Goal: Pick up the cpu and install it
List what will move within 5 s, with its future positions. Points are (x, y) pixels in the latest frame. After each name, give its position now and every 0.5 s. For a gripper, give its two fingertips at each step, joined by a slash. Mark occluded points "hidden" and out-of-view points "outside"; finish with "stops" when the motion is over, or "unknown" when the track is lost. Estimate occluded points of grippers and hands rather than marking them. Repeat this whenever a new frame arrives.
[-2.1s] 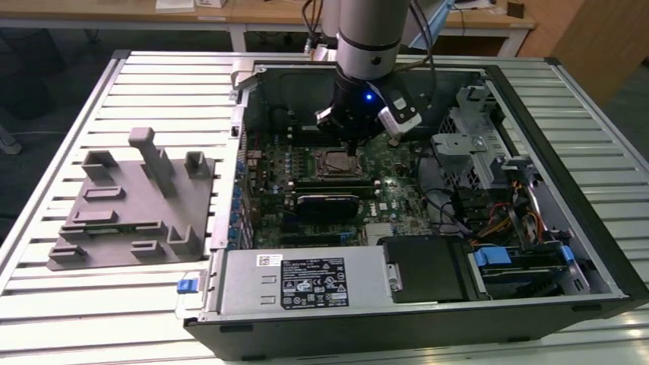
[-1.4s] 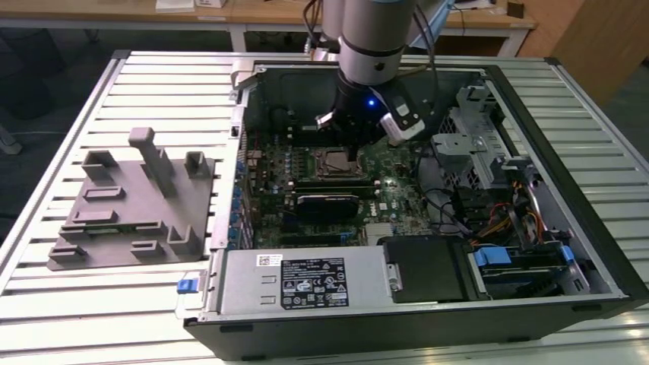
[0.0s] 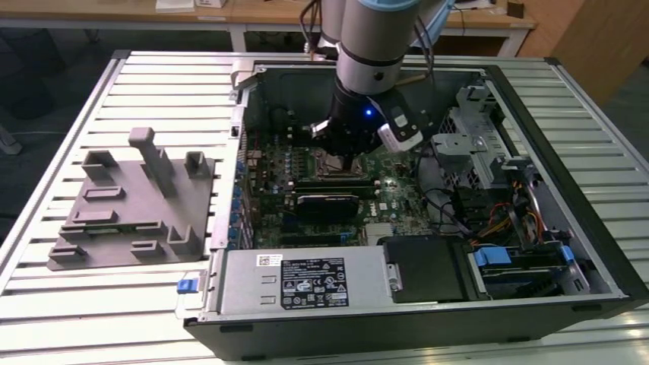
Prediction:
black robot gripper: (347, 170)/(348, 158) (340, 172)/(341, 159) (335, 173)/(336, 161) (334, 176)/(335, 164) (332, 179)/(333, 167) (330, 181)/(331, 169) (327, 182)/(328, 170) (324, 184)/(325, 172) (321, 185)/(322, 173) stops

